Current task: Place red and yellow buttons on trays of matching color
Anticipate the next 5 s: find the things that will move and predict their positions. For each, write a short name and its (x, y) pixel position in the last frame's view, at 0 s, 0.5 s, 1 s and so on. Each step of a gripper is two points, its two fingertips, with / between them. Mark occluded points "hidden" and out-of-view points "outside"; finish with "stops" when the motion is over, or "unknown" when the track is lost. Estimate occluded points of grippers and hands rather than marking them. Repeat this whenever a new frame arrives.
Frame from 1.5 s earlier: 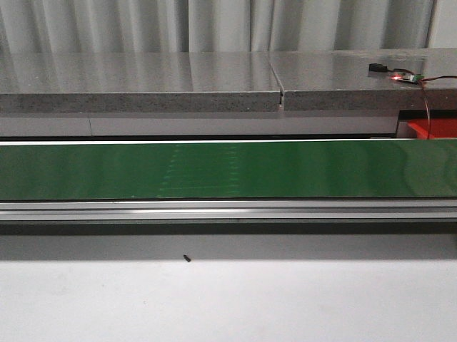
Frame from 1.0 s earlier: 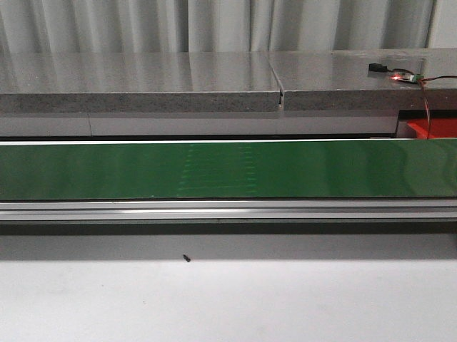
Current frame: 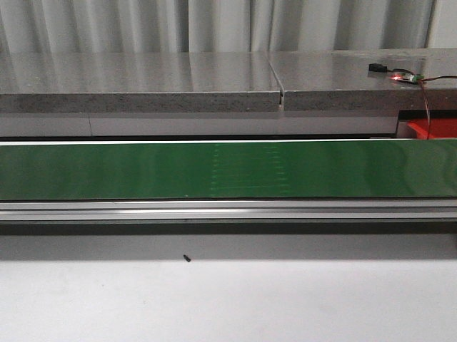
yellow push button: hidden hidden hidden hidden hidden hidden (1, 157) (6, 147) (16, 145) (32, 144) (48, 144)

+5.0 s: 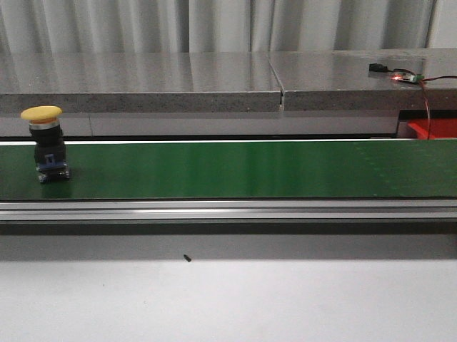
yellow push button: (48, 144) (65, 144) (82, 144) (100, 144) (117, 143) (134, 143) (150, 143) (164, 143) (178, 143) (191, 143) (201, 141)
red push button: hidden hidden hidden hidden (1, 153) (5, 145) (12, 141) (23, 140) (36, 139) (48, 139) (63, 139)
robot's right gripper: outside outside outside outside outside outside outside (358, 25)/(412, 24) (232, 84)/(282, 81) (186, 115)/(233, 111) (193, 129)/(218, 126)

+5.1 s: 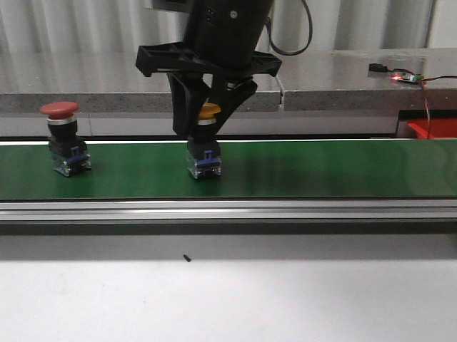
yellow push button: (203, 141) (266, 96) (444, 89) hidden hidden hidden hidden hidden hidden hidden hidden
red push button: (66, 139) (84, 138) (100, 138) (118, 138) (137, 138) (154, 138) (170, 138) (187, 138) (205, 137) (222, 137) (238, 136)
robot's right gripper: (192, 128)/(217, 125) (256, 80)/(282, 80) (441, 68)/outside outside outside outside outside outside (435, 80)/outside (339, 102)/(372, 98) (264, 130)/(293, 123)

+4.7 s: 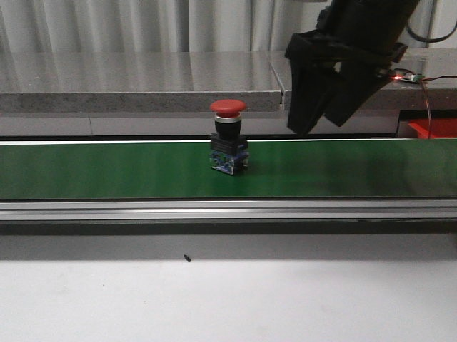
red push button: (228, 137) (245, 136) (271, 126) (347, 87) (455, 89) hidden hidden hidden hidden hidden hidden
robot's right gripper: (310, 125)/(339, 119) (249, 128)/(278, 123) (244, 120)/(264, 117) (344, 66)/(365, 67) outside outside outside outside outside outside outside

